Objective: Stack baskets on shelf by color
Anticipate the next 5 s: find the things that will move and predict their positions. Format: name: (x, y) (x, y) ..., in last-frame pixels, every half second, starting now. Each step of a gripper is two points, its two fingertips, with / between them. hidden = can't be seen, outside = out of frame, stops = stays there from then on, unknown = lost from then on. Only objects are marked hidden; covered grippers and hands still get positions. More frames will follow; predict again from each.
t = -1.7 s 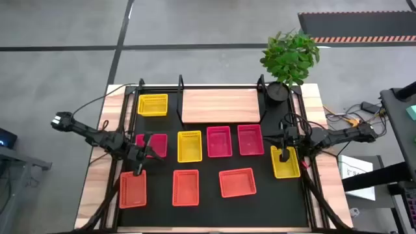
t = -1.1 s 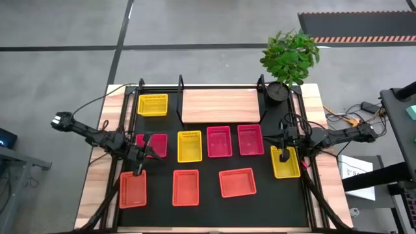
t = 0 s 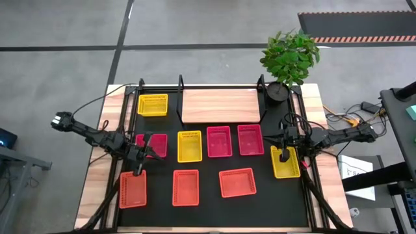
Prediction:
left gripper: (162, 159)/(162, 161) (162, 159)/(162, 161) (162, 159)/(162, 161) (162, 159)/(162, 161) (162, 159)/(162, 161) (162, 159)/(162, 161) (162, 159)/(161, 160) (157, 154)/(156, 156) (153, 151)/(152, 153) (149, 149)/(149, 151) (148, 149)/(148, 151)

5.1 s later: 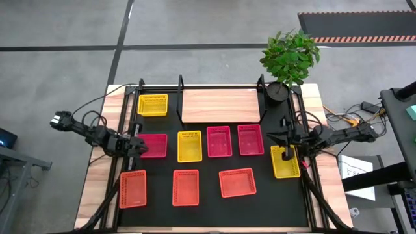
pink plastic basket: (219, 142) (219, 142) (219, 142) (219, 142) (219, 142) (219, 142) (219, 142) (219, 142) (219, 143) (217, 141) (208, 127)
right gripper: (266, 133)/(266, 135) (260, 136)/(260, 138) (249, 139)/(249, 141) (229, 144)/(229, 146) (213, 148)/(213, 151) (211, 149)/(211, 155) (215, 153)/(216, 163) (215, 153)/(216, 162) (216, 154)/(216, 161) (215, 154)/(215, 157) (209, 140)/(209, 143)

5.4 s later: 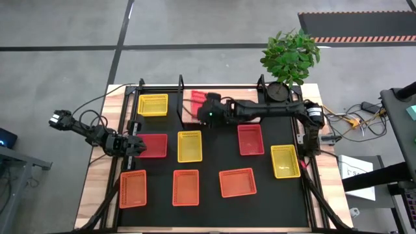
right gripper: (202, 120)/(202, 122) (200, 116)/(200, 119) (201, 114)/(200, 120) (208, 102)/(206, 110) (209, 101)/(207, 110) (209, 104)/(206, 112) (207, 111)/(205, 120) (204, 138)/(203, 147) (199, 148)/(198, 156) (195, 154)/(194, 162) (192, 158)/(192, 163)

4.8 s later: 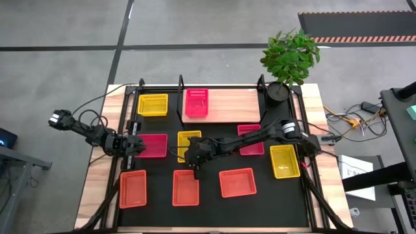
yellow plastic basket: (190, 146) (190, 146) (189, 146) (202, 136) (216, 120) (223, 109) (224, 104) stops
right gripper: (192, 157)/(192, 164) (192, 159)/(192, 162) (194, 159)/(194, 162) (208, 150)/(208, 153) (219, 135)/(219, 137) (226, 122)/(226, 125) (226, 116)/(226, 119) (223, 115)/(223, 118) (224, 113)/(223, 120) (224, 110)/(223, 119) (230, 101)/(228, 110)

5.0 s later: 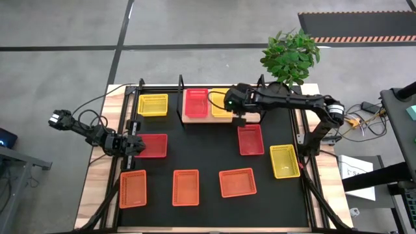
right gripper: (230, 101)/(228, 110) (233, 98)/(231, 107) (229, 99)/(228, 108) (223, 104)/(221, 113) (221, 107)/(219, 116) (223, 109)/(221, 118) (225, 111)/(223, 120) (223, 108)/(221, 117) (221, 106)/(219, 115) (219, 103)/(217, 112) (218, 102)/(216, 111)

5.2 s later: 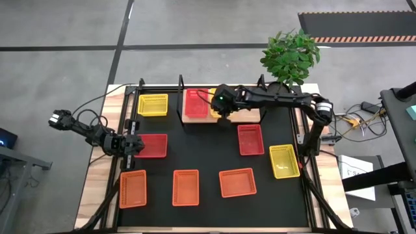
orange plastic basket: (237, 183) (237, 183) (237, 183) (237, 183) (236, 182) (235, 180) (234, 179) (225, 154) (232, 114) (241, 105) (246, 103)
right gripper: (218, 102)/(215, 111) (218, 126)/(218, 135) (224, 149)/(227, 156) (239, 172)/(246, 172) (245, 181)/(253, 179) (246, 181)/(252, 181) (247, 181)/(250, 182) (234, 163)/(235, 165) (230, 129)/(231, 131) (239, 118)/(239, 121) (246, 116)/(246, 118)

